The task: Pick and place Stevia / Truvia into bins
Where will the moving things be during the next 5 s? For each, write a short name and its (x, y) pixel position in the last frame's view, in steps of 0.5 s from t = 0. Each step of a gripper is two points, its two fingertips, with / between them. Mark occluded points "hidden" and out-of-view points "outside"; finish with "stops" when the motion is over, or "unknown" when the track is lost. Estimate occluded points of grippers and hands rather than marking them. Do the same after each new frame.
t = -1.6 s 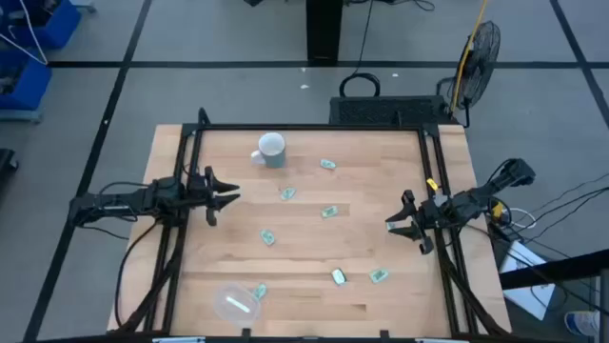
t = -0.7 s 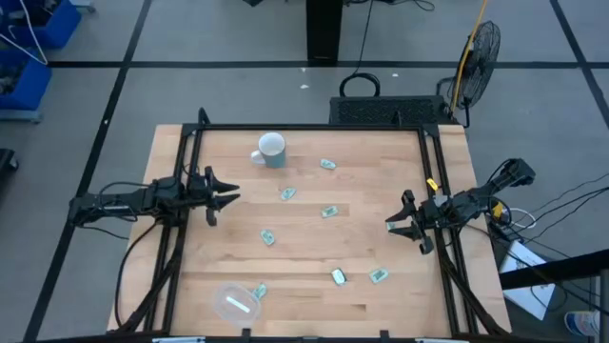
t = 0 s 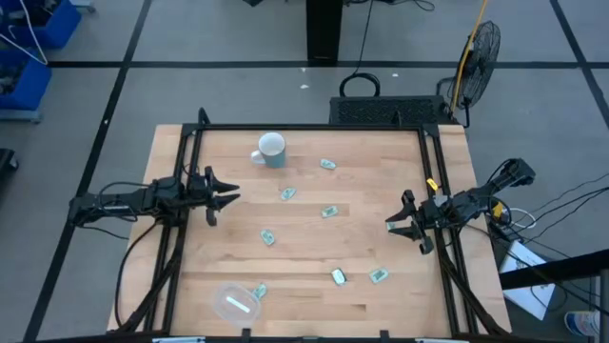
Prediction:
robot's left gripper: (239, 188)/(239, 195) (239, 188)/(239, 195) (239, 188)/(239, 195) (238, 185)/(239, 192) (238, 183)/(239, 190) (236, 179)/(238, 186) (235, 175)/(236, 182) (232, 154)/(235, 161) (247, 136)/(253, 141) stops
robot's right gripper: (387, 232)/(384, 224) (387, 232)/(384, 224) (387, 232)/(384, 224) (387, 232)/(384, 224) (387, 232)/(384, 224) (393, 226)/(391, 216) (393, 179)/(398, 171) (362, 166)/(366, 159) (336, 168)/(338, 162) (324, 171)/(326, 165) (329, 165)/(330, 164)

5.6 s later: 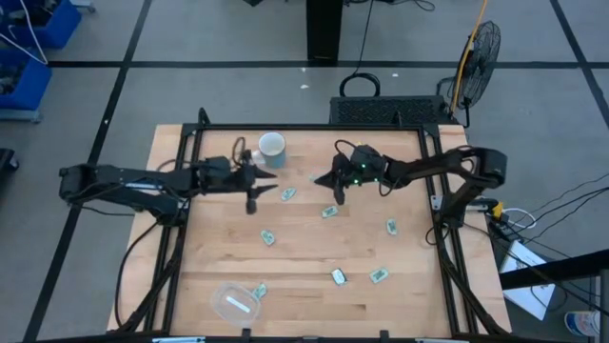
green sweetener packet: (315, 179) (317, 200) (315, 200) (313, 201) (311, 198) (276, 232) (239, 282) (233, 293) hidden (242, 301) (243, 303)
robot's left gripper: (277, 177)/(278, 185) (294, 194)/(294, 202) (310, 198)/(309, 206) (312, 200)/(310, 209) (311, 200)/(311, 200) (272, 228)/(272, 228) (233, 284)/(233, 284) (234, 296)/(234, 297) (235, 293)/(236, 294) (232, 293)/(235, 298) (223, 304)/(225, 308)
robot's right gripper: (315, 183)/(315, 183) (315, 201)/(315, 201) (314, 202)/(314, 202) (313, 201)/(313, 201) (312, 198)/(312, 196) (312, 201)/(311, 194) (310, 184)/(309, 176) stops

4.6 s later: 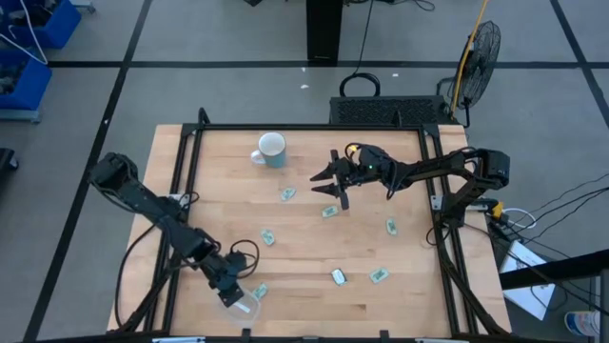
green sweetener packet: (329, 212) (329, 212) (329, 212) (329, 212) (328, 210) (323, 201) (318, 191) (315, 188) (314, 185) (313, 185) (306, 200)
robot's left gripper: (230, 294)/(234, 299) (230, 303)/(232, 305) (273, 237)/(273, 237) (277, 179)/(278, 181) (279, 157)/(280, 159) (276, 151)/(278, 153) (280, 176)/(281, 178) (301, 181)/(302, 187) (310, 182)/(312, 189) stops
robot's right gripper: (311, 188)/(310, 180) (311, 188)/(310, 180) (321, 212)/(319, 204) (333, 203)/(334, 195) (332, 209)/(333, 202) (329, 209)/(331, 204) (318, 193)/(318, 193) (317, 183)/(317, 183) (316, 182)/(316, 182) (313, 186)/(313, 186) (312, 187)/(313, 182)

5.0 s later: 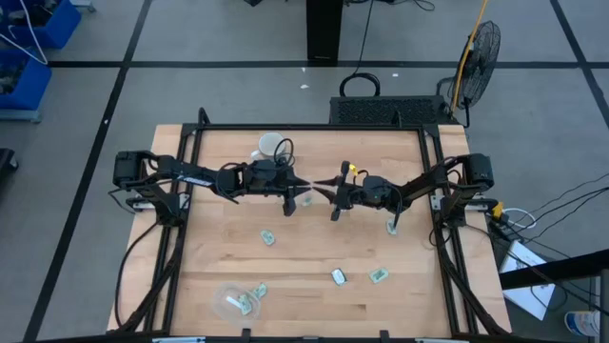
green sweetener packet: hidden hidden (287, 193) (288, 193) (281, 206) (241, 267) hidden (236, 295) stops
robot's left gripper: (309, 184)/(310, 188) (303, 190)/(304, 192) (282, 183)/(288, 190) (285, 190)/(289, 194) (286, 199)/(287, 199) (243, 268)/(243, 268) (232, 296)/(232, 296) (232, 294)/(233, 298) (257, 259)/(257, 264) (260, 229)/(261, 236) (262, 219)/(263, 229)
robot's right gripper: (312, 187)/(313, 182) (313, 188)/(314, 181) (315, 186)/(317, 179) (315, 186)/(317, 179) (315, 187)/(318, 180) (315, 187)/(318, 180) (315, 186)/(318, 179) (313, 186)/(315, 179) (311, 200)/(312, 193) (307, 202)/(307, 195) (306, 212)/(306, 205)

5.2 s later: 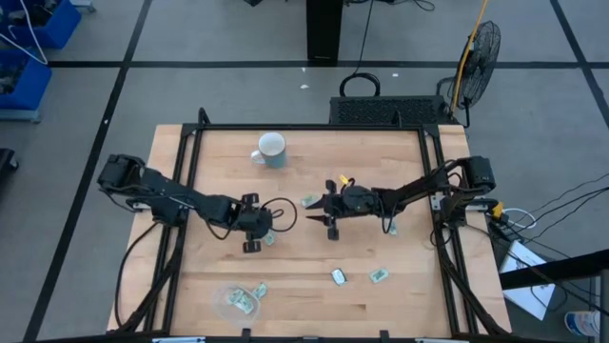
green sweetener packet: (245, 304) (245, 304) (245, 304) (245, 304) (245, 304) (245, 304) (245, 304) (244, 305) (241, 304) (234, 298) (232, 296)
green sweetener packet: (267, 236) (269, 237) (268, 237) (265, 237) (262, 237) (252, 246) (216, 296) (223, 298) (226, 294) (225, 289) hidden
robot's left gripper: (264, 220)/(264, 229) (267, 226)/(267, 234) (266, 227)/(266, 235) (268, 226)/(268, 233) (269, 232)/(269, 233) (253, 244)/(252, 244) (220, 294)/(220, 294) (223, 295)/(223, 297) (227, 286)/(226, 291) (226, 284)/(225, 289) (253, 277)/(251, 284)

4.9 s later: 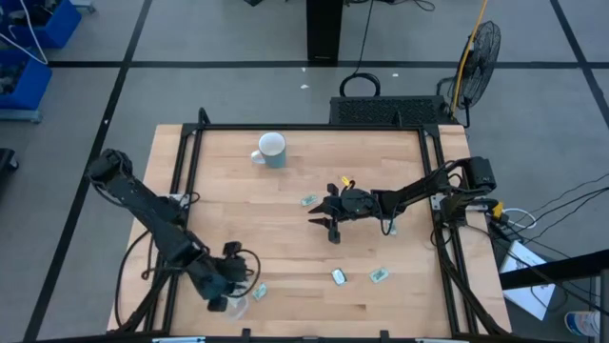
green sweetener packet: (259, 292) hidden hidden hidden hidden hidden hidden hidden (229, 293) stops
robot's left gripper: (246, 282)/(245, 288) (264, 286)/(262, 292) (268, 284)/(265, 290) (278, 264)/(277, 269) (277, 262)/(275, 268) (277, 262)/(276, 262) (260, 266)/(260, 266) (222, 288)/(222, 288) (230, 289)/(229, 292) (234, 290)/(234, 292) (255, 243)/(255, 246)
robot's right gripper: (308, 220)/(308, 213) (308, 220)/(308, 213) (307, 220)/(308, 213) (307, 220)/(308, 213) (308, 220)/(308, 213) (308, 220)/(308, 213) (308, 220)/(308, 213) (308, 220)/(309, 213) (308, 220)/(308, 213) (310, 218)/(310, 211) (350, 219)/(352, 212)

